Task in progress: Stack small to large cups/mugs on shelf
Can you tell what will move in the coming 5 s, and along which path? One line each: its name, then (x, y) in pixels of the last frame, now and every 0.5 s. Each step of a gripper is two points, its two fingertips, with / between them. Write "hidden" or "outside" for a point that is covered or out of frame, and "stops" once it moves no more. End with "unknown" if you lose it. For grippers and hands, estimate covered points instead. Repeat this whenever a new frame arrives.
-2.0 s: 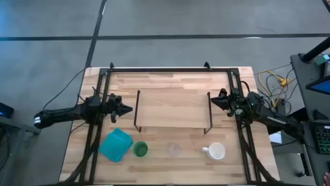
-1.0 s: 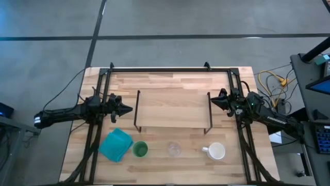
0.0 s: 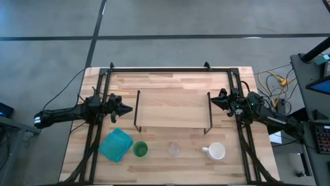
robot's left gripper: (133, 110)/(133, 110) (133, 110)/(133, 110) (133, 110)/(133, 110) (130, 104)/(130, 104) (138, 102)/(138, 102) (159, 126)/(159, 127) (167, 135)/(167, 136) (171, 147)/(172, 148) (171, 149)/(172, 149) (170, 146)/(170, 147) (170, 146)/(170, 147)
robot's right gripper: (211, 100)/(211, 99) (211, 100)/(211, 99) (211, 100)/(211, 99) (211, 99)/(211, 98) (211, 99)/(211, 99) (212, 100)/(211, 99) (224, 97)/(223, 96) (222, 93)/(222, 91) (208, 86)/(208, 84) (204, 85)/(204, 83) (205, 85)/(205, 83)

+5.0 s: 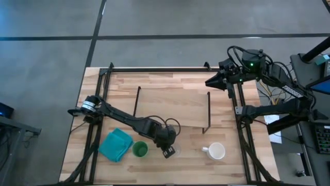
clear glass mug: (174, 150) (176, 152) (176, 152) (176, 154) (176, 154) (176, 154) (176, 154) (176, 154) (176, 154) (176, 153) (172, 136)
robot's left gripper: (170, 146)/(170, 147) (173, 149)/(173, 150) (174, 148)/(174, 148) (181, 147)/(181, 147) (180, 143)/(181, 147) (174, 147)/(174, 151) (171, 145)/(172, 149) (174, 146)/(175, 150) (174, 147)/(175, 151) (175, 149)/(175, 150) (172, 129)/(172, 129)

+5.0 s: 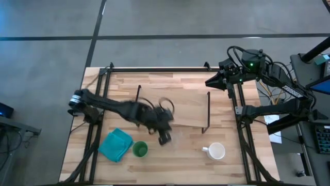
clear glass mug: (172, 136) (153, 101) (151, 103) stops
robot's left gripper: (172, 129)/(172, 129) (149, 94)/(149, 94) (148, 98)/(148, 98) (148, 99)/(149, 100) (148, 92)/(151, 95) (152, 84)/(155, 87) (153, 78)/(155, 82) (150, 71)/(152, 75) (146, 69)/(149, 73) (145, 71)/(147, 75) (145, 71)/(147, 76)
robot's right gripper: (205, 85)/(205, 83) (205, 85)/(205, 83) (206, 87)/(206, 86) (206, 87)/(206, 86) (205, 88)/(205, 86) (199, 95)/(199, 92) (217, 124)/(216, 121) (225, 132)/(226, 128) (219, 144)/(221, 140) (214, 153)/(216, 150) (212, 159)/(214, 157)

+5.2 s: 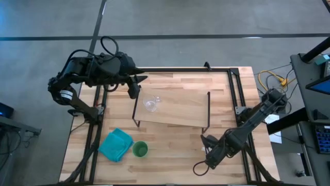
white mug: (215, 151) (215, 151) (214, 149) (207, 136) (199, 120) (183, 107) (173, 109) (174, 107) stops
robot's right gripper: (213, 158)/(215, 155) (213, 158)/(215, 155) (214, 160)/(214, 160) (216, 150)/(216, 150) (200, 124)/(200, 124) (184, 112)/(184, 112) (179, 115)/(179, 115) (177, 110)/(177, 110) (176, 113)/(176, 113) stops

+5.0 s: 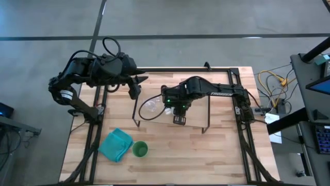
green cup: (140, 149) (140, 149) (140, 149) (140, 149) (140, 149) (140, 149) (140, 149) (140, 149) (140, 149) (145, 150) (153, 147)
robot's left gripper: (145, 72)/(148, 76) (145, 72)/(148, 76) (143, 82)/(144, 86) (137, 106)/(139, 110) (132, 138)/(135, 141) (138, 149)/(140, 151) (131, 145)/(133, 146) (132, 146)/(134, 147) (133, 146)/(134, 147) (135, 146)/(136, 148) (148, 140)/(148, 140)
robot's right gripper: (176, 113)/(177, 110) (173, 110)/(174, 107) (189, 107)/(189, 104) (202, 112)/(202, 109) stops

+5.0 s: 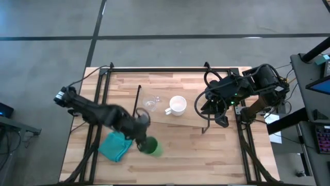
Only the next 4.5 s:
green cup: (153, 147) (168, 127) (179, 122) (189, 119) (181, 129) (167, 139) (170, 136) (171, 132) (168, 131) (167, 129)
robot's left gripper: (148, 140)/(148, 140) (164, 116)/(164, 116) (179, 110)/(179, 110) (184, 110)/(184, 110) (177, 119)/(177, 119) (167, 130)/(167, 130) (168, 127)/(168, 127) (169, 123)/(169, 123) (167, 122)/(167, 122) (165, 122)/(165, 122)
robot's right gripper: (201, 113)/(201, 110) (207, 110)/(207, 107) (217, 101)/(217, 98) (204, 118)/(203, 115) (197, 130)/(195, 127) (183, 142)/(181, 138) (178, 139)/(176, 135) stops

